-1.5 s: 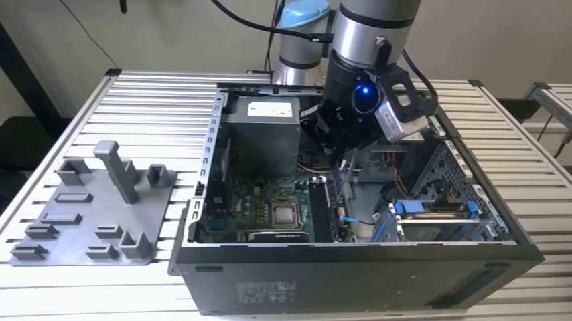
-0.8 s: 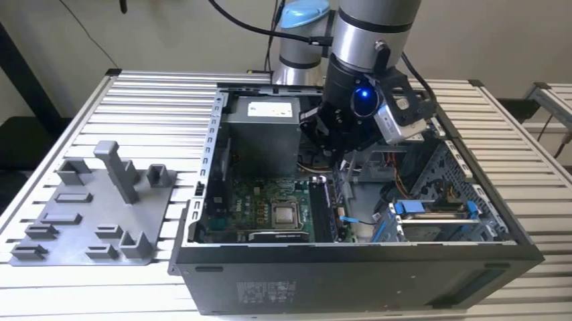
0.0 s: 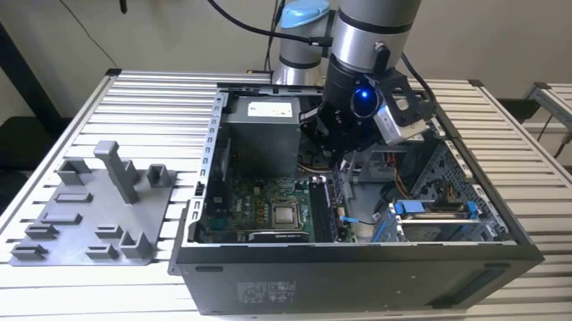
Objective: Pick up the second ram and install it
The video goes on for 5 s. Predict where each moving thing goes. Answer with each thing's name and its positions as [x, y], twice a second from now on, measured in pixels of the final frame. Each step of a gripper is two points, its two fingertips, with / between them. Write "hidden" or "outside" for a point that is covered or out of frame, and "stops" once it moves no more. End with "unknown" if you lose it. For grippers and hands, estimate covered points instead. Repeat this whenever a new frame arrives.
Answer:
RAM stick: [338, 178] [337, 180] [336, 181] [336, 183] [335, 185] [335, 187] [335, 188] [334, 188] [334, 190] [333, 192] [331, 195]
gripper: [336, 164]/[333, 164] [335, 164]/[333, 164] [335, 166]/[333, 166] [334, 169]/[332, 169] [334, 172]/[331, 172] [334, 173]/[331, 173] [334, 174]/[331, 174] [334, 174]/[331, 174] [333, 175]/[331, 175] [333, 177]/[331, 177] [331, 180]/[329, 180]

